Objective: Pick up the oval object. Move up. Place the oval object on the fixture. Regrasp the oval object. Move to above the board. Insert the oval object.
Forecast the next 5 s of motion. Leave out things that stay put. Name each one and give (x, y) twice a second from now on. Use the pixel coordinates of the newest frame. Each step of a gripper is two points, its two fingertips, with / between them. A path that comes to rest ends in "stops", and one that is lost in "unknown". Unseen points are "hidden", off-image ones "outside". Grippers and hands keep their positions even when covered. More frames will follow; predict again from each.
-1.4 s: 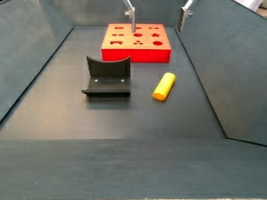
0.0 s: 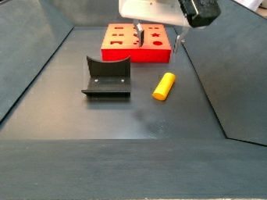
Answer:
yellow oval peg: (164, 86) (164, 86) (164, 86) (164, 86) (162, 86) (162, 86) (161, 84) (163, 70) (165, 57) (168, 38) (166, 29)
gripper: (143, 46)/(173, 52) (147, 59)/(175, 65) (149, 73)/(175, 79) (151, 76)/(178, 82) (159, 78)/(171, 81) (158, 78)/(170, 81) (157, 77)/(169, 79) (159, 64)/(172, 67) (160, 49)/(174, 52) (163, 28)/(179, 31) (159, 19)/(175, 21)

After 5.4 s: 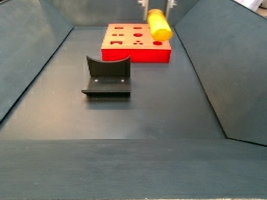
yellow oval peg: (159, 25) (141, 25) (126, 28) (115, 30) (108, 31) (110, 43) (110, 59) (108, 72) stops
gripper: (146, 19)/(163, 20) (130, 19)/(147, 20) (117, 20)/(134, 21) (106, 19)/(123, 21) (99, 18)/(115, 19) (101, 25)/(116, 25) (102, 51)/(116, 50) (101, 59)/(114, 59) (91, 57)/(122, 57) (87, 35)/(120, 35) (85, 13)/(120, 12)

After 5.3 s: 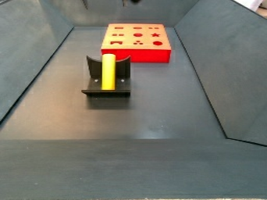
yellow oval peg: (108, 73) (108, 73) (108, 73) (108, 73) (108, 73) (108, 73) (109, 73) (109, 73) (110, 73) (101, 58) (90, 31)
gripper: (88, 6)/(122, 4) (87, 8)/(122, 4) (87, 9)/(122, 5) (87, 9)/(123, 5) (87, 6)/(124, 4) (86, 6)/(124, 3) (93, 35)/(127, 31) (95, 57)/(126, 54) (101, 68)/(119, 66) (94, 52)/(109, 51) (81, 22)/(99, 22)

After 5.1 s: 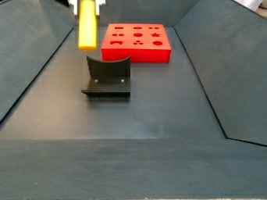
yellow oval peg: (88, 25) (89, 7) hidden hidden hidden hidden (135, 0) (135, 4) (136, 9) (137, 12) (137, 14)
gripper: (80, 16)/(98, 17) outside outside outside outside outside outside outside/(140, 0) (130, 6)/(140, 7) (132, 10)/(141, 11) (132, 10)/(142, 11)

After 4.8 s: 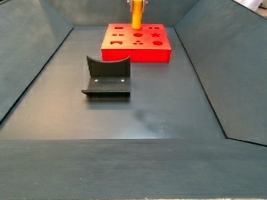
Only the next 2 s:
yellow oval peg: (137, 13) (138, 14) (138, 20) (134, 27) (135, 28)
gripper: (132, 10)/(141, 11) (133, 10)/(142, 11) (133, 16)/(143, 16) (128, 24)/(137, 24) (132, 25)/(141, 25)

